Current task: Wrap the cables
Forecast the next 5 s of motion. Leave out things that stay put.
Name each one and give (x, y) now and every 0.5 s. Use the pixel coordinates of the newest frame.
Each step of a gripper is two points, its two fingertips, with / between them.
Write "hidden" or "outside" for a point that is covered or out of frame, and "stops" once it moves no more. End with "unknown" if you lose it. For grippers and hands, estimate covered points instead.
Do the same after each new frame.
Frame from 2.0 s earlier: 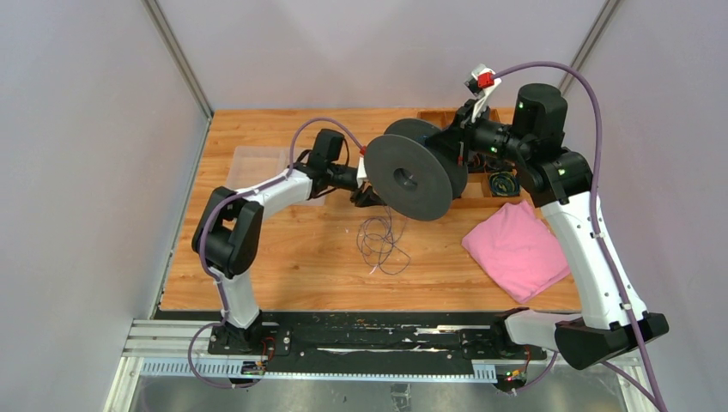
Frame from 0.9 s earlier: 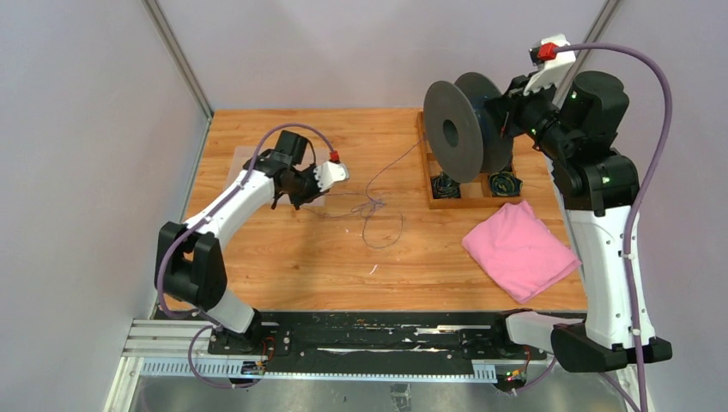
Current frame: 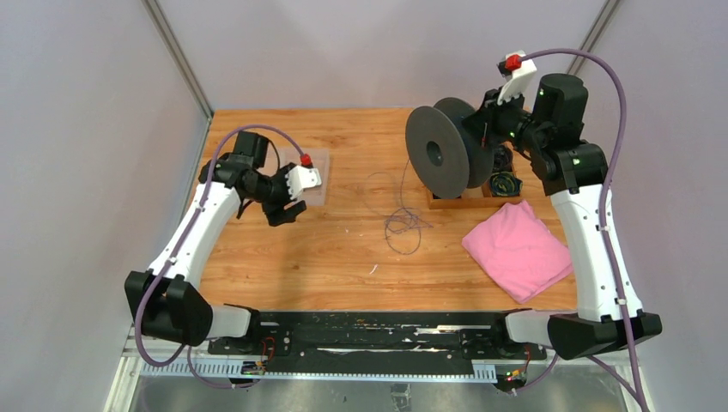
dark grey cable spool: (450, 148) (439, 149) (438, 149) (443, 145) (447, 141) (443, 145) (435, 163) (437, 183) (433, 193) (427, 199) (421, 201)
thin blue-purple cable: (405, 221) (396, 218) (392, 218) (391, 225) (392, 234) (398, 247) (404, 251) (403, 239) (391, 228) (374, 219) (360, 212)
robot's left gripper: (291, 196)/(297, 220) (354, 170)/(368, 190) (396, 174)/(408, 189) (405, 193)/(406, 194) (403, 214)/(403, 214) (416, 230)/(416, 230) (430, 223)/(430, 223) (430, 206)/(430, 206) (413, 190)/(413, 190) (398, 184)/(398, 184) (372, 177)/(373, 179)
robot's right gripper: (463, 121)/(463, 120) (452, 122)/(453, 121) (451, 121)/(452, 121) (456, 118)/(457, 118) (461, 114)/(461, 114) (458, 118)/(459, 118) (445, 143)/(446, 143) (443, 156)/(443, 156) (431, 172)/(432, 171) (427, 176)/(428, 175) (422, 179)/(423, 178)

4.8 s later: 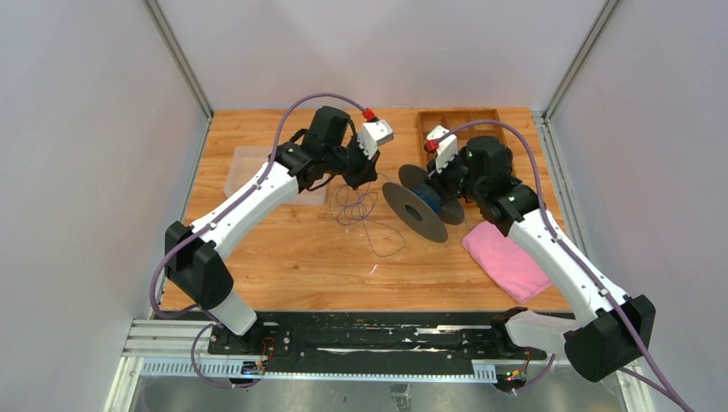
dark grey cable spool: (423, 203) (418, 198) (419, 187) (422, 175) (420, 171) (421, 165) (428, 155) (435, 153) (443, 157) (444, 161) (444, 169)
thin blue-purple cable: (363, 213) (354, 212) (374, 219) (387, 220) (387, 223) (389, 227) (396, 235) (399, 255) (400, 266) stops
robot's left gripper: (377, 177)/(378, 178) (366, 174)/(367, 175) (367, 184)/(368, 186) (356, 188)/(371, 200) (372, 185)/(385, 200) (395, 199)/(398, 203) (402, 221)/(402, 221) (410, 242)/(410, 243) (414, 254)/(414, 254) (409, 263)/(409, 263) (414, 253)/(414, 253)
robot's right gripper: (425, 180)/(426, 179) (422, 174)/(423, 173) (426, 161)/(426, 160) (431, 148)/(432, 148) (430, 143)/(431, 143) (429, 141)/(430, 141) (439, 128)/(440, 128) (446, 127)/(447, 127) (454, 132)/(455, 132) (458, 133)/(459, 133) (456, 141)/(457, 141)

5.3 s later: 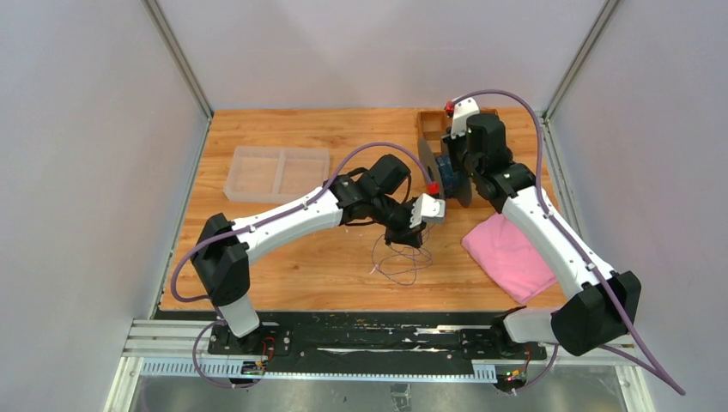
dark grey cable spool: (445, 174) (425, 190) (404, 207) (403, 206) (400, 201) (396, 196) (391, 195) stops
thin blue-purple cable: (400, 259) (383, 263) (366, 266) (366, 262) (367, 259) (366, 259) (368, 261) (380, 278) stops
robot's left gripper: (421, 247)/(421, 247) (398, 255)/(398, 255) (382, 252)/(382, 252) (383, 249)/(383, 249) (384, 247)/(384, 247) (383, 246)/(383, 246) (382, 244)/(382, 245) (370, 225)/(373, 249) (380, 160)/(389, 172) (385, 169)/(393, 176) (393, 173)/(397, 178)
robot's right gripper: (454, 148)/(455, 148) (418, 173)/(419, 172) (404, 183)/(405, 182) (401, 178)/(405, 176) (399, 175)/(413, 166) (402, 192)/(415, 181) (405, 194)/(405, 194) (412, 200)/(412, 200) stops

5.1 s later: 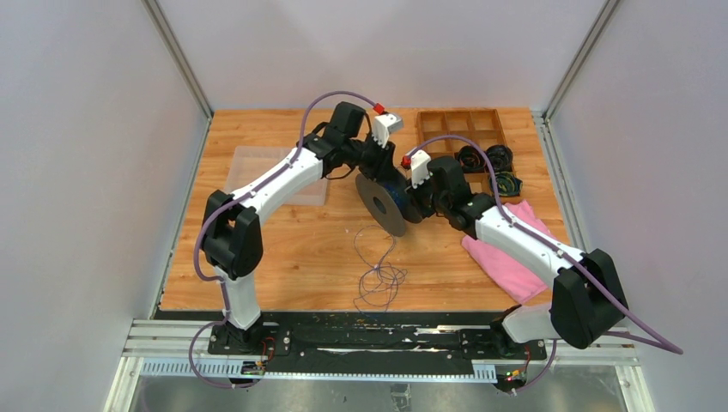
dark grey cable spool: (389, 198) (388, 200) (385, 203) (384, 204) (382, 204) (382, 203) (387, 200) (395, 196) (403, 192) stops
robot's left gripper: (394, 174)/(398, 178) (399, 185)/(399, 185) (396, 187)/(396, 188) (391, 190)/(391, 190) (392, 186)/(392, 186) (398, 188)/(398, 188) (398, 180)/(398, 180) (396, 171)/(397, 171) (390, 157)/(401, 170) (375, 164)/(395, 174) (382, 174)/(401, 181)
robot's right gripper: (411, 201)/(412, 201) (411, 201)/(411, 201) (412, 202)/(414, 201) (412, 203)/(417, 198) (409, 200)/(410, 199) (410, 199)/(410, 199) (417, 195)/(418, 195) (420, 190)/(421, 190) stops

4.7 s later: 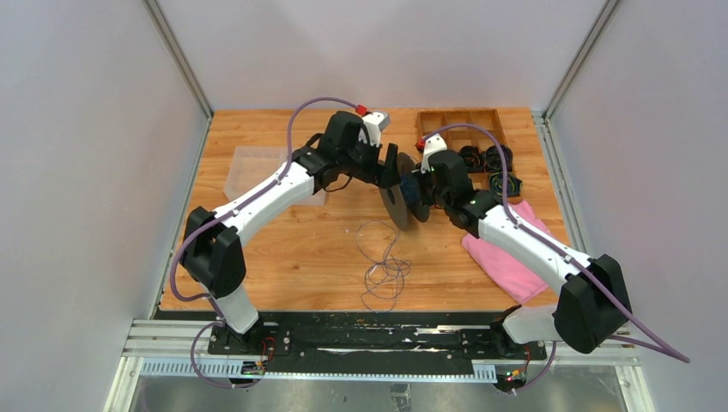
robot's right gripper: (420, 186)/(421, 185) (416, 187)/(417, 186) (406, 190)/(421, 182) (418, 171)/(433, 164) (425, 166)/(438, 163) (417, 170)/(427, 169) (418, 171)/(420, 170) (422, 167)/(424, 167) (429, 172)/(437, 169) (429, 182)/(436, 177) (434, 187)/(440, 183)

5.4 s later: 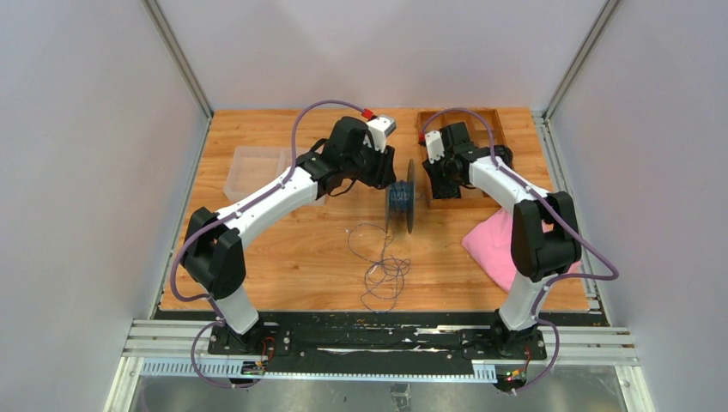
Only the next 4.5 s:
robot's right gripper: (436, 191)/(441, 188) (435, 193)/(439, 191) (438, 189)/(439, 189) (438, 183)/(440, 182) (436, 192)/(440, 189) (434, 198)/(438, 195) (435, 199)/(437, 198) (436, 197)/(436, 197) (436, 172)/(436, 172) (432, 157)/(433, 157)

